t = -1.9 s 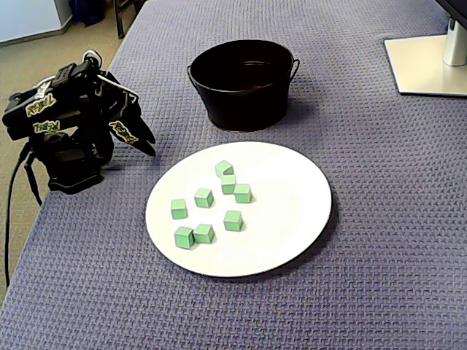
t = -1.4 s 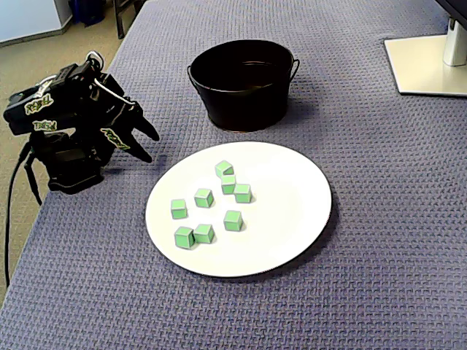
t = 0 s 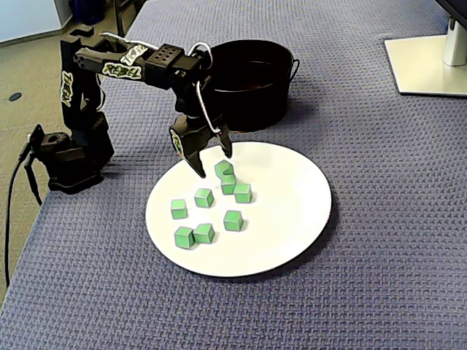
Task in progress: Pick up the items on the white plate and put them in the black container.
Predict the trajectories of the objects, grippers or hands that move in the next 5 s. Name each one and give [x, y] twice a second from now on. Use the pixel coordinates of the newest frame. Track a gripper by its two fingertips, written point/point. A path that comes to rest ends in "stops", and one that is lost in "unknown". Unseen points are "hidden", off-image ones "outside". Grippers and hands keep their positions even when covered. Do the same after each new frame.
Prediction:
small green cube: [224, 170] [223, 170] [218, 172] [204, 142] [201, 0] [235, 69] [244, 96] stops
gripper: [204, 181]/[222, 172] [212, 186]/[229, 178] [212, 187]/[216, 185] [198, 153]/[200, 152] [201, 11]/[203, 8] [235, 81]/[236, 80] [217, 63]/[226, 50] [204, 125]/[212, 109] [216, 178]/[226, 159] [225, 201]/[236, 181] [230, 205]/[236, 194]

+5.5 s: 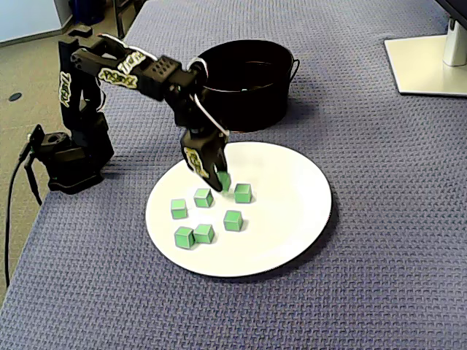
small green cube: [223, 182] [211, 50] [238, 16] [248, 71] hidden hidden hidden hidden hidden hidden hidden
small green cube: [243, 193] [243, 193] [243, 193] [243, 193] [243, 193] [243, 193] [242, 193] [239, 193] [234, 192] [207, 43] [219, 7]
gripper: [223, 195]/[224, 193] [207, 56]/[209, 53] [238, 27]/[240, 25] [245, 78]/[249, 75] [239, 50]/[263, 26] [232, 150]/[265, 145] [227, 188]/[259, 193] [228, 199]/[251, 203] [228, 199]/[231, 200] [204, 56]/[206, 53] outside

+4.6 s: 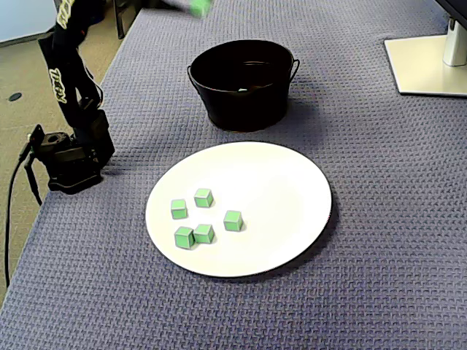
small green cube: [200, 6] [224, 7] [242, 71] [258, 85] stops
small green cube: [204, 198] [204, 198] [204, 198] [204, 198] [204, 198] [204, 198] [204, 198] [202, 181] [197, 95] [182, 0] [227, 14]
gripper: [198, 8]/[199, 6] [226, 17]/[227, 15] [240, 73]/[247, 65] [203, 44]/[214, 25] [180, 150]/[194, 133] [192, 197]/[209, 179] [194, 216]/[212, 198] [200, 218]/[205, 212] [212, 201]/[214, 199] outside [227, 27]/[229, 25]

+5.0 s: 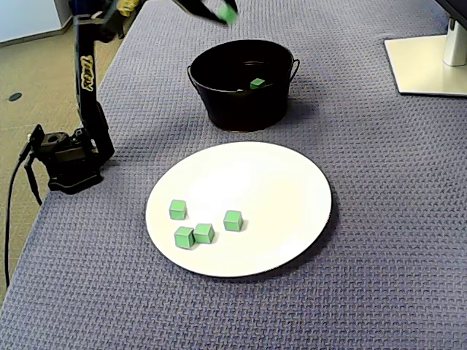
small green cube: [178, 210] [178, 210] [178, 210] [178, 210] [178, 210] [176, 209] [172, 207] [156, 119] [199, 36] hidden hidden
gripper: [227, 27]/[229, 25] [234, 81]/[251, 71] [174, 55]/[196, 31] [137, 196]/[166, 202] [154, 208]/[183, 212] [161, 213]/[179, 215] [165, 209]/[168, 210] [152, 137]/[154, 136] [196, 18]/[197, 15] [223, 94]/[225, 93] [204, 46]/[226, 22]

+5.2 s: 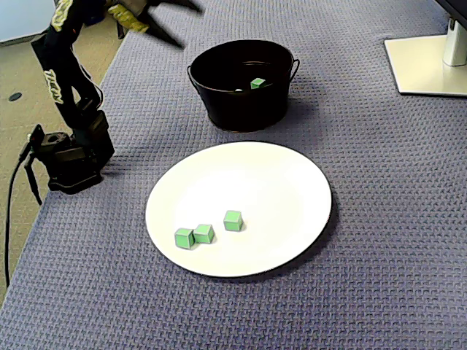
small green cube: [185, 238] [185, 238] [185, 238] [185, 238] [185, 238] [183, 238] [184, 209] [210, 74] [248, 34] [255, 78] hidden
gripper: [179, 54]/[201, 31] [147, 159]/[167, 139] [168, 232]/[190, 208] [173, 253]/[194, 228] [178, 263]/[198, 240] [178, 262]/[180, 259] [176, 234]/[179, 232] [198, 66]/[201, 63] [246, 37]/[248, 36] [243, 78]/[270, 62] [182, 64]/[209, 29]

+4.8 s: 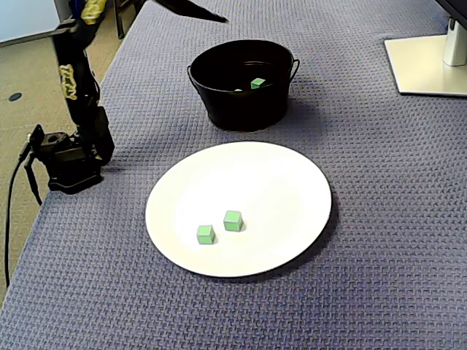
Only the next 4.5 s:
small green cube: [205, 234] [205, 234] [205, 234] [205, 234] [199, 234] hidden hidden [220, 7] [227, 54] hidden
gripper: [223, 23]/outside [153, 185]/[192, 186] [166, 236]/[202, 244] [176, 239]/[197, 242] [184, 237]/[198, 239] [184, 233]/[187, 234] [152, 70]/[155, 68] outside [233, 69]/[233, 67] [218, 48]/[222, 27]

